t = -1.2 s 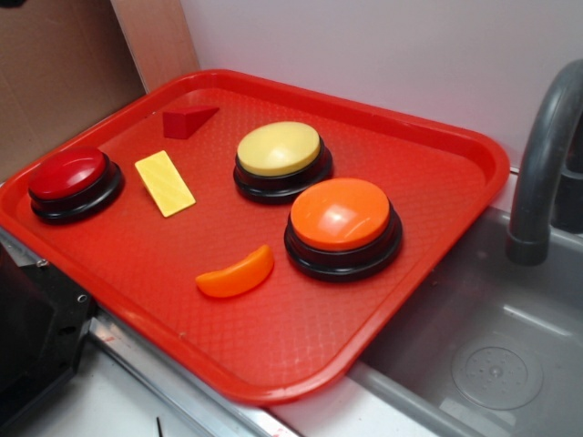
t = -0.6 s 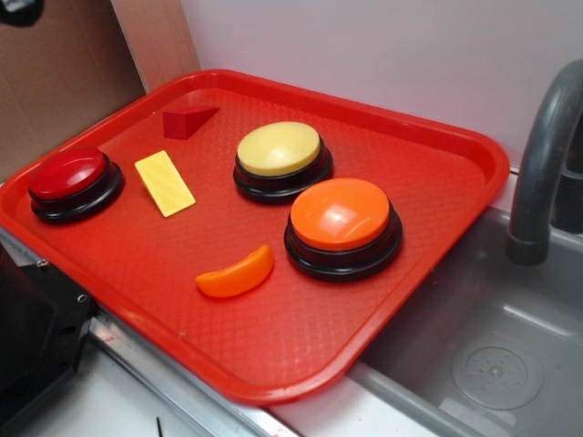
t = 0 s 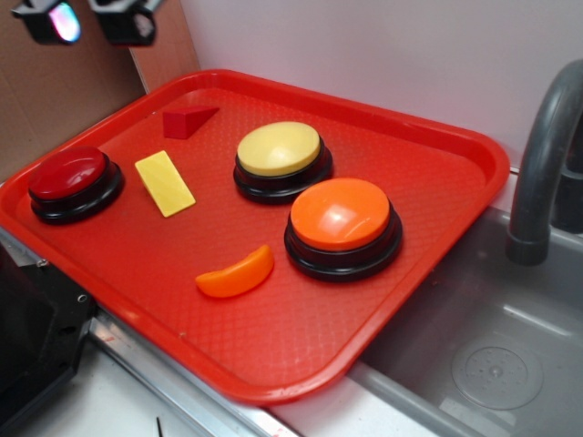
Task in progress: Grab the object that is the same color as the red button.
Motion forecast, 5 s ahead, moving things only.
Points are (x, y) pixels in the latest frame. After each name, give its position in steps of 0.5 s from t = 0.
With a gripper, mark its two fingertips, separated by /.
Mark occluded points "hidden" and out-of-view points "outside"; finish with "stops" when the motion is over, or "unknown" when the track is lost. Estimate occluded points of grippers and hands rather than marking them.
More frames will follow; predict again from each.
red wedge block: (187, 121) (187, 121) (187, 121) (189, 120) (198, 113) (198, 113) (198, 113) (199, 113) (200, 113) (200, 113) (196, 117)
robot's right gripper: (91, 46)/(151, 49) (138, 65)/(199, 67) (142, 76)/(201, 77) (166, 113)/(222, 113) (178, 117)/(231, 121) (154, 86)/(205, 86) (178, 99)/(227, 102) (190, 106)/(231, 115) (185, 102)/(225, 114) (187, 91)/(227, 103) (205, 110)/(242, 123)

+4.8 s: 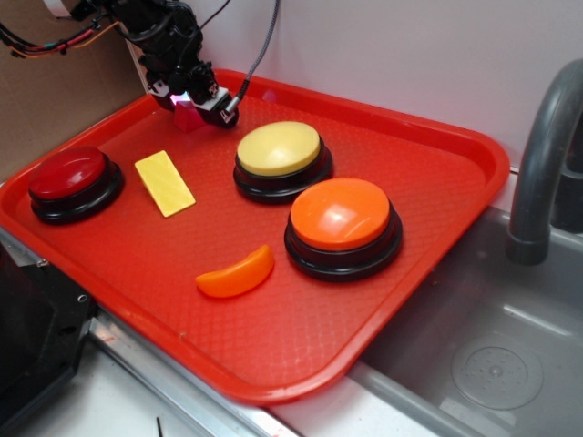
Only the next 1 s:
red wedge block: (200, 113) (191, 124) (157, 83)
robot's right gripper: (203, 105)/(239, 117) (208, 114)/(240, 125) (168, 88)/(203, 91)

